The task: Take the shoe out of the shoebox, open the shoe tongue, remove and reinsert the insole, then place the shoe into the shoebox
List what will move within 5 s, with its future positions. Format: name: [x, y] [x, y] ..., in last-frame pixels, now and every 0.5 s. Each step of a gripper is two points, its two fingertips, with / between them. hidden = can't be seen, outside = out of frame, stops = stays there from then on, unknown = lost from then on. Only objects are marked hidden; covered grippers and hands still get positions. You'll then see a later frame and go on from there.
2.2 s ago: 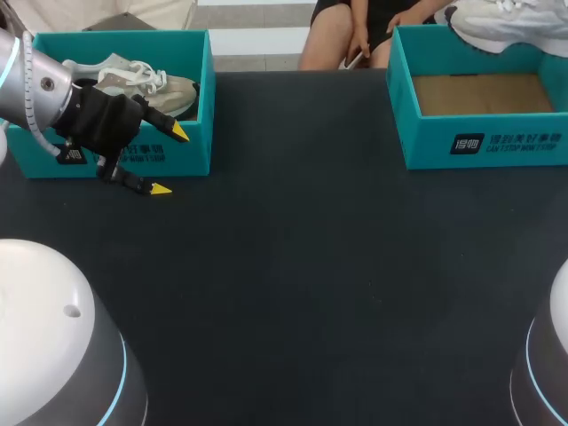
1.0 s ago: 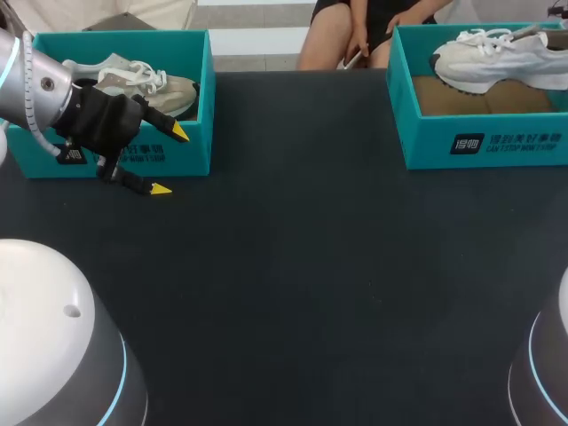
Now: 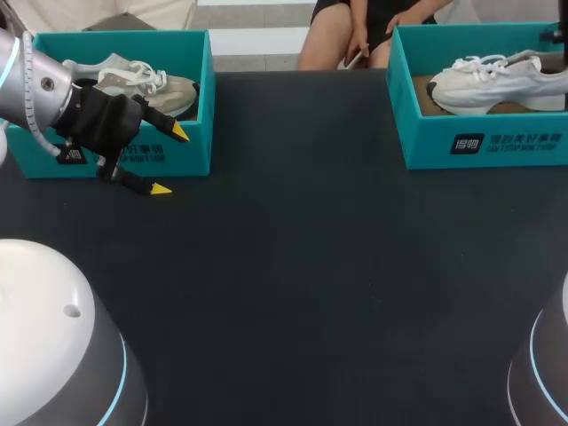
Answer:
white and beige sneaker: [499, 85] [500, 91] [501, 97] [500, 105] [498, 111] stops
robot's right gripper: outside outside outside outside outside [566, 124]/outside [564, 127]/outside [561, 123]/outside [563, 111]/outside [560, 96]/outside [543, 89]/outside

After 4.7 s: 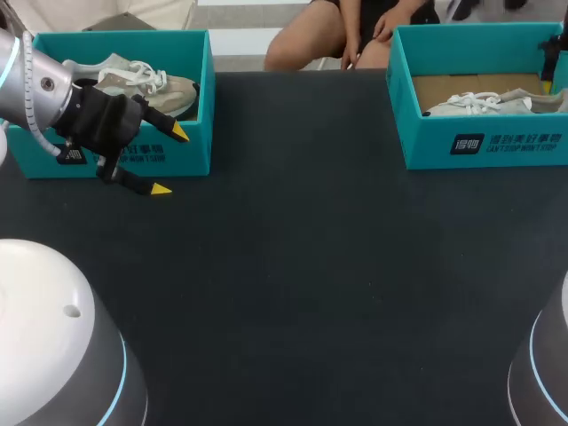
robot's left gripper: [184, 147]/[169, 193] [184, 147]/[169, 193] [184, 147]/[169, 193] [170, 142]/[148, 185] [136, 130]/[98, 162] [133, 134]/[89, 155] [94, 112]/[47, 122] [90, 100]/[45, 106] [91, 99]/[45, 106] [69, 87]/[24, 94] [66, 74]/[22, 76]
robot's right gripper: [550, 96]/outside [547, 90]/outside [536, 107]/outside [536, 124]/outside stops

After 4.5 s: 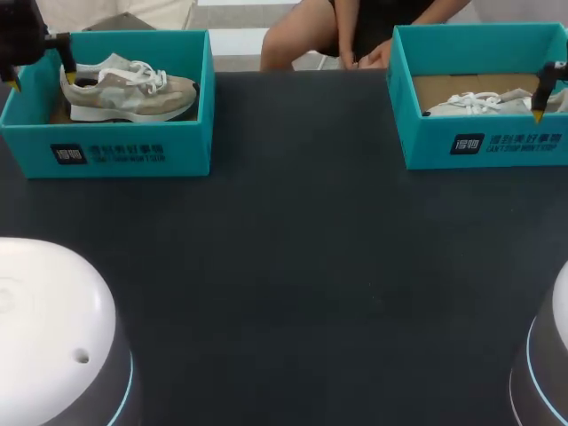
tan and white sneaker: [127, 91] [127, 91] [127, 91] [127, 91] [126, 88] [120, 69] [115, 50] [110, 33] [108, 28] [129, 46] [168, 73]
robot's left gripper: [69, 87]/[24, 94] [66, 74]/[22, 76] [76, 72]/[37, 71] [71, 76]/[52, 76] [76, 81]/[59, 80] [73, 85]/[67, 84] [52, 53]/[47, 52] [44, 19]/[38, 17] [33, 22]/[27, 20] [45, 40]/[39, 39] [103, 73]/[97, 71]

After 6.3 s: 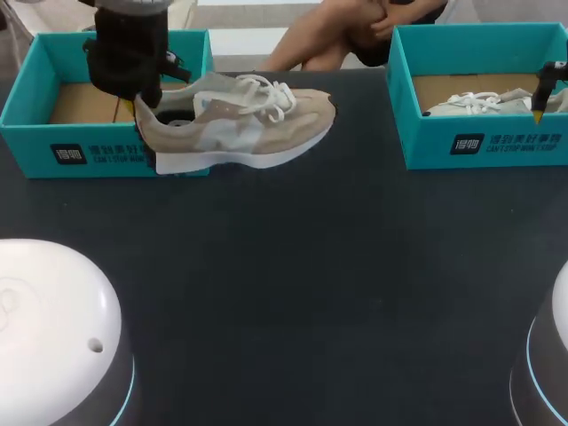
tan and white sneaker: [233, 125] [283, 170] [304, 194] [306, 203] [308, 214] [315, 230] [321, 247] [326, 260] stops
robot's left gripper: [146, 120]/[139, 117] [195, 168]/[189, 166] [212, 188]/[205, 186] [210, 196]/[203, 194] [222, 219]/[215, 218] [238, 238]/[232, 236] [250, 247]/[244, 245] [250, 256]/[244, 255] [257, 261]/[236, 253] [283, 253]/[235, 241] [253, 230]/[200, 237]

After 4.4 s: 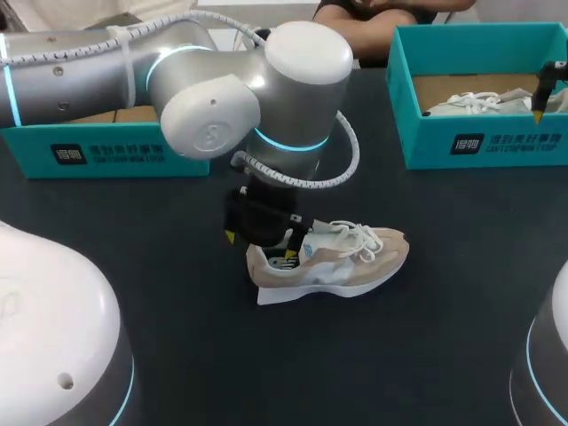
robot's left gripper: [282, 257]/[236, 243] [261, 232]/[208, 236] [235, 220]/[186, 241] [202, 225]/[159, 261] [163, 243]/[133, 286] [139, 249]/[123, 295] [133, 259]/[121, 305] [135, 261]/[127, 305] [136, 258]/[129, 298] [139, 259]/[133, 299] [148, 253]/[144, 293]

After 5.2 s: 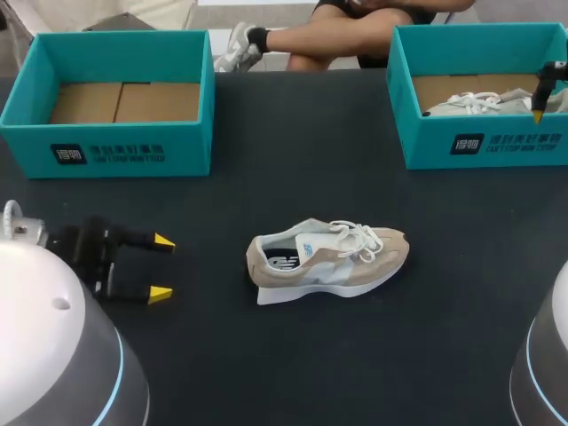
tan and white sneaker: [325, 262] [325, 262] [325, 262] [325, 262] [325, 262] [325, 262] [325, 262] [327, 262] [314, 266] [302, 270] [301, 270]
robot's left gripper: [171, 255]/[169, 294] [200, 256]/[201, 296] [207, 254]/[210, 294] [229, 262]/[237, 301] [244, 257]/[255, 295] [259, 253]/[270, 291] [272, 254]/[282, 291] [277, 257]/[285, 291] [263, 260]/[268, 294] [251, 266]/[257, 300] [251, 267]/[257, 300]

